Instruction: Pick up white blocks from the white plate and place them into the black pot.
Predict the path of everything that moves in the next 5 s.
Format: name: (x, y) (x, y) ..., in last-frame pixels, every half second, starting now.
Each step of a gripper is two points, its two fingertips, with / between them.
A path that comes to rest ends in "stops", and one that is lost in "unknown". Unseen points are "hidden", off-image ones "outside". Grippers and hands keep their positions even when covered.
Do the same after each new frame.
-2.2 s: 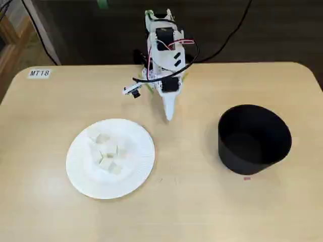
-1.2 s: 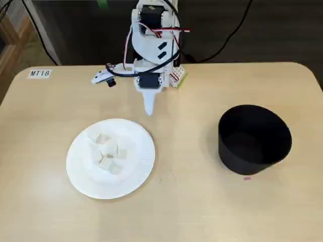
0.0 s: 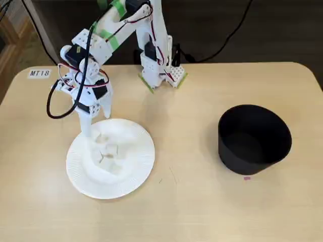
white block: (94, 134) (94, 134) (92, 138) (119, 134) (244, 107) (240, 123) (237, 140) (234, 153) stops
white robot gripper: (87, 137)/(107, 118) (85, 148)/(104, 128) (85, 151)/(96, 136) (114, 142)/(123, 131) (245, 110)/(236, 107) (224, 116)/(217, 113) (202, 121)/(199, 119) (177, 126)/(176, 124) (137, 134)/(137, 130) (104, 141)/(105, 135) (96, 150)/(100, 136)

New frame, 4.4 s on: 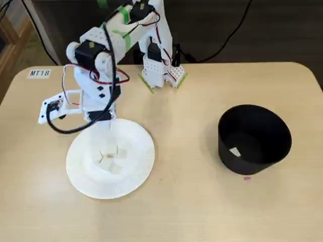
white block: (97, 156) (97, 156) (97, 156) (97, 156) (97, 156) (96, 155) (92, 153) (199, 110) (243, 109) (252, 117) (255, 150)
white robot gripper: (105, 139)/(106, 135) (97, 148)/(101, 136) (89, 157)/(95, 137) (95, 166)/(99, 146) (97, 170)/(100, 151) (95, 169)/(99, 153) (86, 163)/(95, 150) (195, 119)/(198, 110) (246, 114)/(239, 109) (259, 123)/(246, 120) (275, 127)/(249, 123)

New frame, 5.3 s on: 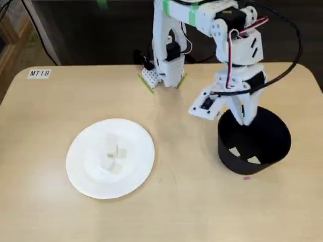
white block: (112, 149) (112, 149) (112, 149) (112, 149) (112, 149) (112, 149) (112, 149) (108, 153) (96, 152) (174, 120) (242, 116)
white robot gripper: (247, 125)/(242, 125) (139, 109)/(142, 108) (130, 103)/(133, 104) (116, 115)/(130, 116) (102, 141)/(124, 142) (100, 150)/(123, 150) (102, 155)/(120, 155) (98, 161)/(116, 160) (87, 161)/(104, 159) (182, 126)/(176, 117) (255, 117)/(238, 113)

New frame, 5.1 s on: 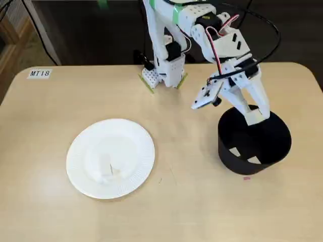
white block: (254, 117) (252, 119) (250, 127) (246, 138) stops
white block: (106, 170) (106, 170) (106, 170) (106, 170) (106, 170) (106, 170) (106, 170) (106, 170) hidden hidden (211, 91)
white robot gripper: (267, 117)/(248, 115) (266, 112)/(248, 114) (226, 118)/(215, 119) (160, 132)/(161, 129) (125, 157)/(125, 151) (110, 178)/(114, 156) (105, 180)/(110, 159) (107, 182)/(110, 163) (109, 184)/(111, 167) (118, 174)/(120, 159) (190, 119)/(184, 108)

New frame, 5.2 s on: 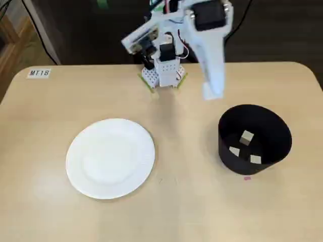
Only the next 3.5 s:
white block: (211, 91) (250, 102) (259, 124) (259, 134) (257, 141) (255, 148) stops
white robot gripper: (219, 97)/(209, 88) (260, 103)/(246, 98) (269, 126)/(254, 121) (244, 123)/(233, 120) (212, 115)/(205, 112) (179, 106)/(178, 103) (171, 117)/(170, 115) (169, 123)/(169, 120)

